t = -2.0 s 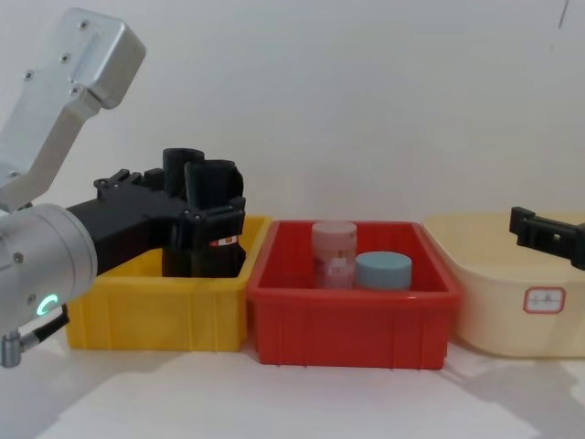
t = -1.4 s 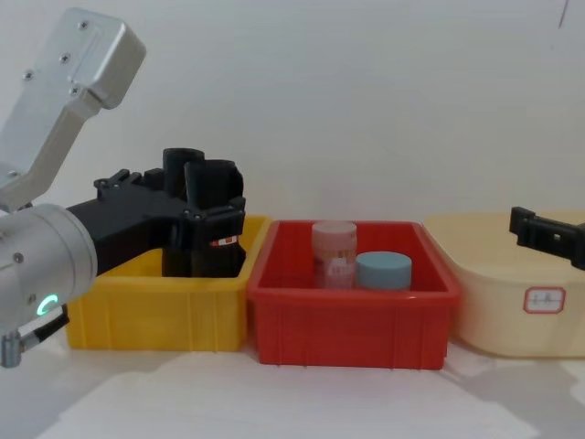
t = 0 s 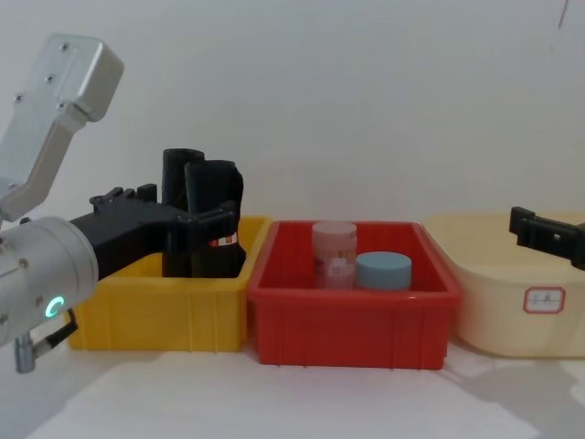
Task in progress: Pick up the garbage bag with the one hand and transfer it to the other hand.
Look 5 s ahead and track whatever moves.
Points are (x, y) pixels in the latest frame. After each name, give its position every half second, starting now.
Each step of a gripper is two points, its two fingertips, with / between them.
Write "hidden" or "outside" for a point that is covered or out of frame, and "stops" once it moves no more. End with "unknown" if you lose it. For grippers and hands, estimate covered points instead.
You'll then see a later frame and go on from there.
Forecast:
black garbage bag roll: (216, 243) (216, 243) (216, 243) (218, 239) (221, 232) (251, 177) (316, 133) (396, 117) (461, 111) (497, 106) (512, 104)
robot's left gripper: (160, 190)/(234, 209) (172, 181)/(241, 195) (186, 180)/(251, 190) (199, 176)/(248, 179) (214, 164)/(246, 165) (251, 105)/(277, 109) (325, 57)/(348, 60) (416, 40)/(439, 42) (478, 33)/(502, 34) (514, 24)/(540, 22) (529, 21)/(555, 18)
robot's right gripper: (512, 209)/outside (512, 209)/outside (512, 209)/outside (512, 209)/outside (512, 209)/outside (512, 209)/outside (512, 209)/outside (512, 209)/outside (512, 209)/outside (512, 209)/outside (512, 190)/outside

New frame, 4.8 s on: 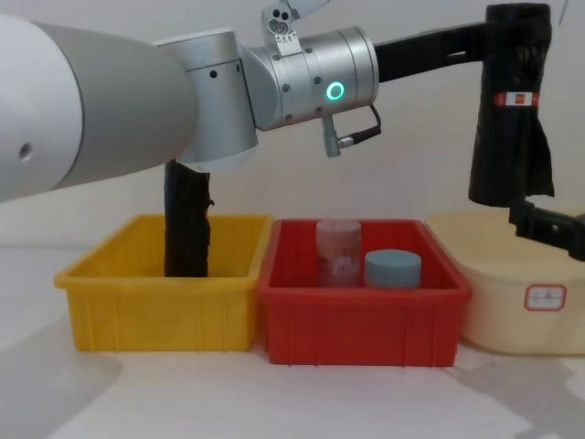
black garbage bag roll: (511, 104) (514, 104) (516, 104) (519, 103) (519, 103) (516, 103) (517, 100) (525, 94) (535, 91) hidden hidden
robot's left gripper: (525, 21)/(551, 19) (532, 20)/(559, 17) (534, 19)/(561, 16) (535, 19)/(561, 16) (534, 19)/(561, 16) (534, 19)/(561, 16) (534, 19)/(561, 16) (526, 20)/(574, 14) (516, 21)/(583, 14) stops
robot's right gripper: (512, 202)/outside (508, 176)/outside (491, 161)/(574, 148) (468, 152)/(548, 140) (447, 153)/(525, 141) (453, 155)/(507, 145) (468, 150)/(507, 144) (473, 136)/(513, 131) (502, 139)/(542, 134) (577, 155)/outside outside

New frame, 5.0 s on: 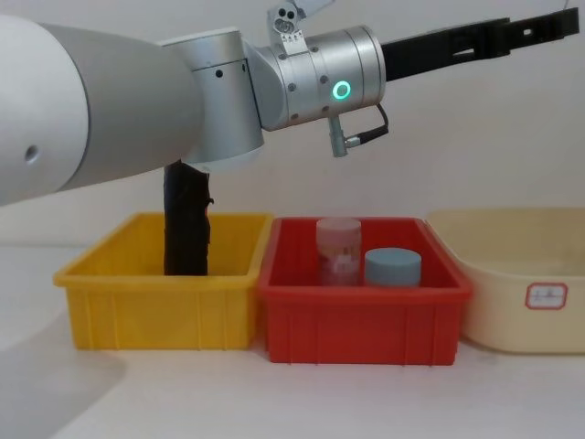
toothpick jar with blue lid: (393, 295) (393, 295) (393, 295) (393, 295) (393, 295) (393, 295) (393, 295) (393, 295) (392, 296) (390, 297) (392, 276)
robot's left gripper: (516, 21)/(583, 14) (489, 15)/(556, 10) (419, 2)/(491, 3) outside outside outside outside outside stops
robot's right gripper: outside outside outside (510, 111)/outside (451, 152)/(526, 131) (410, 203)/(479, 171) (380, 245)/(442, 203) (362, 259)/(421, 216) (355, 264)/(413, 227) (350, 270)/(408, 237) (358, 271)/(407, 248)

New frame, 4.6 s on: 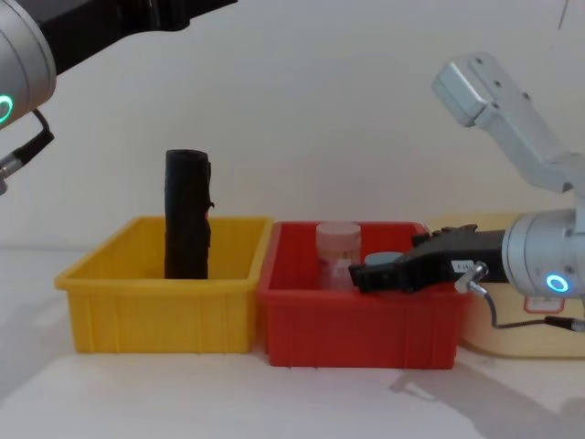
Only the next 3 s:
toothpick jar with blue lid: (389, 297) (393, 270) (397, 243) (407, 206) (445, 127) (501, 154) (534, 192)
robot's right gripper: (350, 271)/(408, 239) (362, 271)/(407, 249) (371, 255)/(412, 240) (373, 166)/(416, 159) (421, 87)/(466, 85) (475, 117)/(520, 110) (508, 170)/(555, 156)

